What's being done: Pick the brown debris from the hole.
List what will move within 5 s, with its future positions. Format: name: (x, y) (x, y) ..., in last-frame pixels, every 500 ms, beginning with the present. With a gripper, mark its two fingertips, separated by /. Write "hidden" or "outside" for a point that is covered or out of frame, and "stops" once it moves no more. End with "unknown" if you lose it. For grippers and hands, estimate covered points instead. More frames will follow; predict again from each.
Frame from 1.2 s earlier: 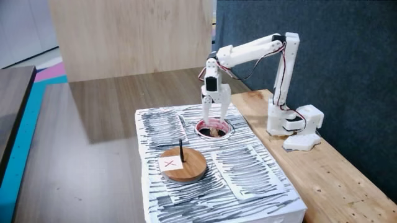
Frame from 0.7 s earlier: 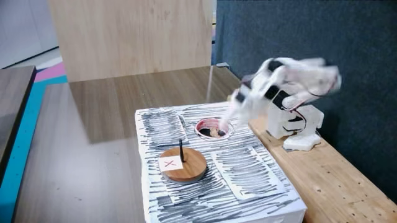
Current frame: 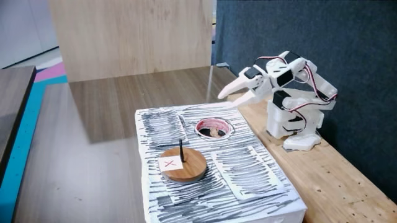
gripper: (223, 106)/(220, 100) (225, 134)/(220, 130) (226, 136)/(221, 132) (216, 83)/(213, 76) (181, 85)/(174, 81) (202, 86)/(194, 84) (209, 98)/(201, 98) (215, 108)/(207, 109) (215, 108)/(202, 111) (219, 116)/(206, 119) (223, 126)/(212, 131)

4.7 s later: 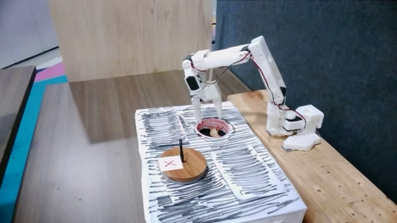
brown debris piece: (214, 133) (214, 133) (214, 133) (214, 133) (212, 132) (211, 132) (209, 132) (205, 130) (202, 109) (205, 115) (210, 123)
gripper: (219, 120)/(207, 123) (223, 129)/(211, 134) (219, 132)/(207, 137) (221, 134)/(209, 138) (217, 135)/(205, 139) (215, 136)/(204, 139) (209, 136)/(208, 137) (207, 133)/(205, 133) (199, 106)/(197, 106) (205, 117)/(203, 117) (208, 125)/(206, 126)

